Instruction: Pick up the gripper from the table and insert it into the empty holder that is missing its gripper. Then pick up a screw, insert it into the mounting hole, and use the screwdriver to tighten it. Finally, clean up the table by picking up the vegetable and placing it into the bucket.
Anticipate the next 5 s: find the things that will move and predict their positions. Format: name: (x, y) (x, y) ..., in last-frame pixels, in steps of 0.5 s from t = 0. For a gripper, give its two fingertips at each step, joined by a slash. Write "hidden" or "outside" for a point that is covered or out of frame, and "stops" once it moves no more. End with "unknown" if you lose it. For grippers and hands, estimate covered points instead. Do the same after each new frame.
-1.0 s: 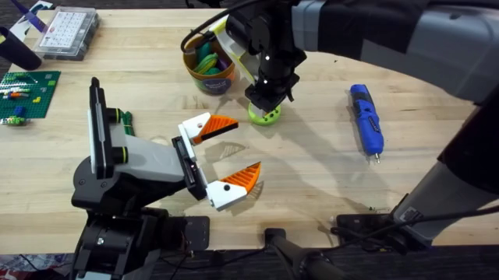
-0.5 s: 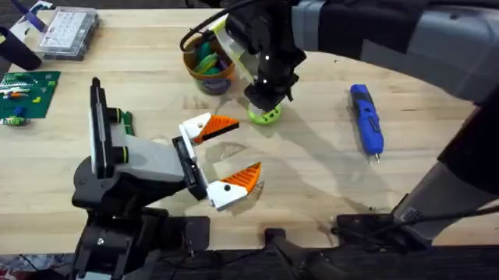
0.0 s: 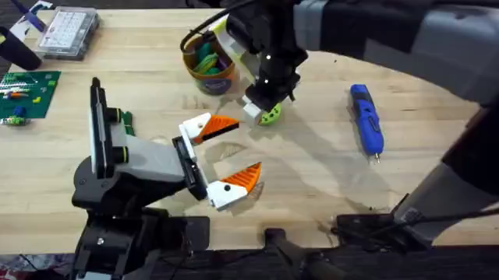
robot's right gripper: (259, 120)/(277, 102) (277, 113)/(307, 83) (292, 127)/(326, 99) (273, 129)/(303, 107) (261, 124)/(288, 103) (260, 128)/(285, 109) (263, 121)/(276, 111) (263, 123)/(274, 114) (264, 119)/(270, 114) (267, 120)/(271, 117) (269, 118)/(269, 118)

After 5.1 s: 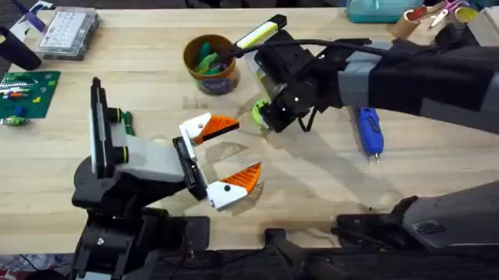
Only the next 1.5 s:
robot's right gripper: (270, 119)/(270, 119) (271, 120)/(271, 120) (272, 115)/(272, 115) (271, 95)/(271, 95)

